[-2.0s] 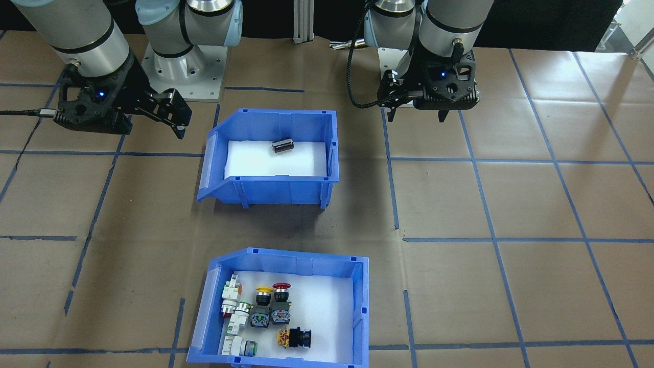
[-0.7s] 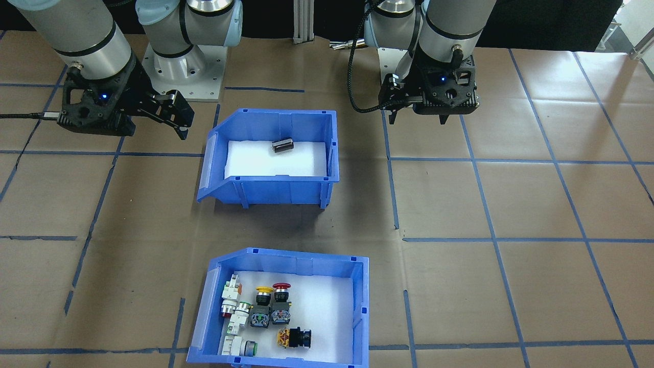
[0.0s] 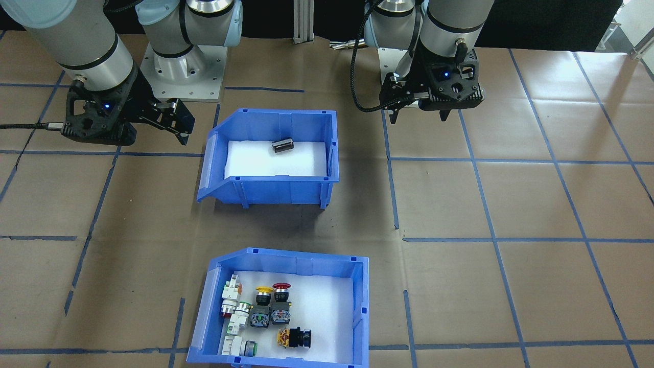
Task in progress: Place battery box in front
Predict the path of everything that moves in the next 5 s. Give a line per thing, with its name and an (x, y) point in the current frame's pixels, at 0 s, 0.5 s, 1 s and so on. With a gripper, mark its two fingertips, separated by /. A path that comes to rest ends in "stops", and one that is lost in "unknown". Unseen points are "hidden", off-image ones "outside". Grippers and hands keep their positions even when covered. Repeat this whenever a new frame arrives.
blue bin with push buttons: (283, 309) (283, 309) (283, 309) (283, 309) (283, 309) (283, 309) (283, 309) (283, 309) (284, 308) (285, 308) (243, 313)
left gripper: (128, 143)/(184, 144) (125, 156)/(182, 152) (122, 169)/(179, 159) (138, 203)/(189, 180) (182, 230)/(219, 203) (235, 253)/(255, 227) (288, 276)/(291, 251) (299, 287)/(299, 262) (297, 285)/(297, 268) (294, 280)/(294, 272) (245, 283)/(245, 276)
right gripper: (392, 124)/(443, 121) (387, 119)/(437, 111) (382, 115)/(430, 102) (352, 106)/(381, 92) (333, 107)/(351, 93) (318, 112)/(330, 97) (303, 118)/(308, 100) (297, 122)/(300, 105) (294, 122)/(296, 110) (293, 120)/(294, 115) (295, 124)/(296, 119)

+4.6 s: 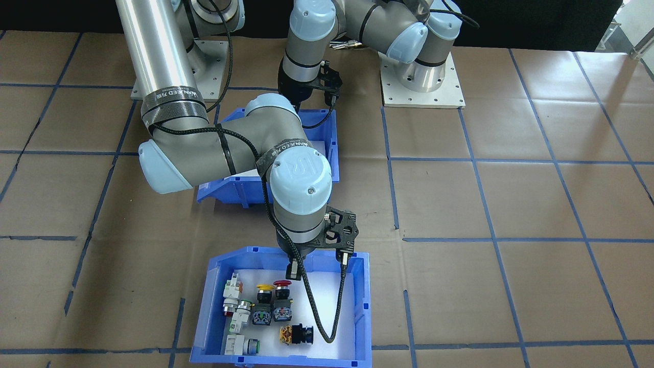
blue bin with batteries: (271, 158) (275, 161) (279, 163) (301, 175) (335, 194) (370, 214) (354, 248) (330, 284) (312, 289) (293, 293) (285, 295)
blue bin with push buttons: (285, 308) (234, 314) (183, 319) (140, 299) (103, 260) (66, 220) (62, 213) (63, 211) (68, 207) (73, 203) (94, 194)
left gripper: (293, 279)/(293, 273) (234, 283)/(235, 277) (175, 287)/(177, 281) (125, 264)/(128, 258) (82, 220)/(84, 215) (38, 175)/(41, 171) (35, 168)/(38, 164) (37, 167)/(40, 163) (41, 164)/(44, 160) (46, 161)/(49, 157) (71, 153)/(74, 149)
right gripper: (292, 120)/(293, 116) (296, 125)/(297, 120) (300, 130)/(301, 125) (320, 142)/(321, 137) (353, 160)/(354, 155) (386, 178)/(387, 173) (371, 209)/(372, 203) (350, 242)/(351, 236) (333, 251)/(334, 244) (317, 259)/(318, 251) (329, 242)/(342, 233)

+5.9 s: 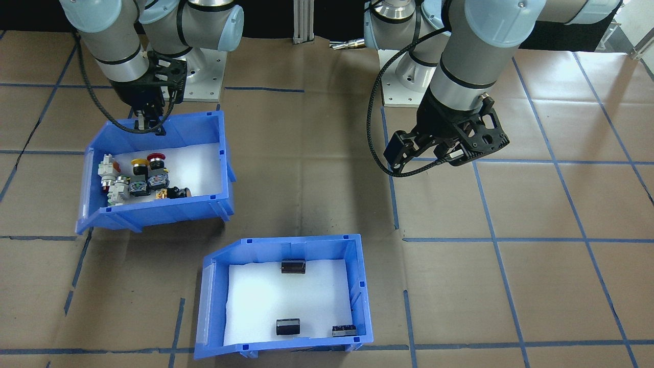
blue bin with push buttons: (157, 171) (184, 167) (210, 165) (233, 165) (253, 166) (258, 167) (263, 169) stops
left gripper: (149, 130)/(150, 126) (181, 128)/(182, 124) (212, 126)/(212, 122) (237, 128)/(237, 123) (257, 130)/(257, 124) (258, 133)/(258, 122) (260, 136)/(260, 120) (231, 139)/(245, 119) (176, 140)/(215, 120) (142, 147)/(194, 135) (122, 157)/(178, 156)
right gripper: (394, 172)/(446, 162) (399, 153)/(450, 150) (403, 135)/(455, 138) (409, 129)/(460, 131) (415, 124)/(465, 125) (418, 124)/(468, 124) (421, 124)/(471, 124) stops

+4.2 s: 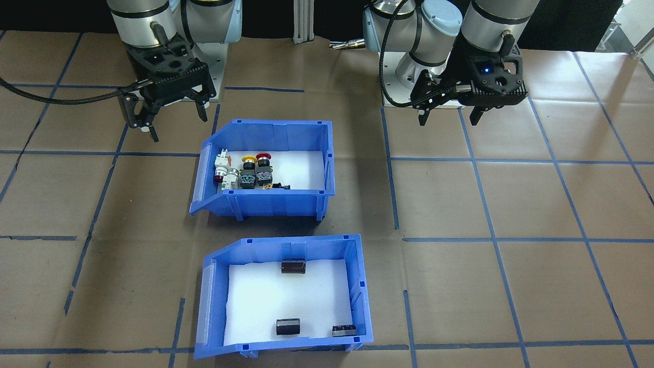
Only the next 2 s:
left gripper: (155, 141)/(204, 121) (134, 151)/(188, 143) (121, 153)/(177, 153) (118, 142)/(174, 144) (116, 134)/(172, 137)

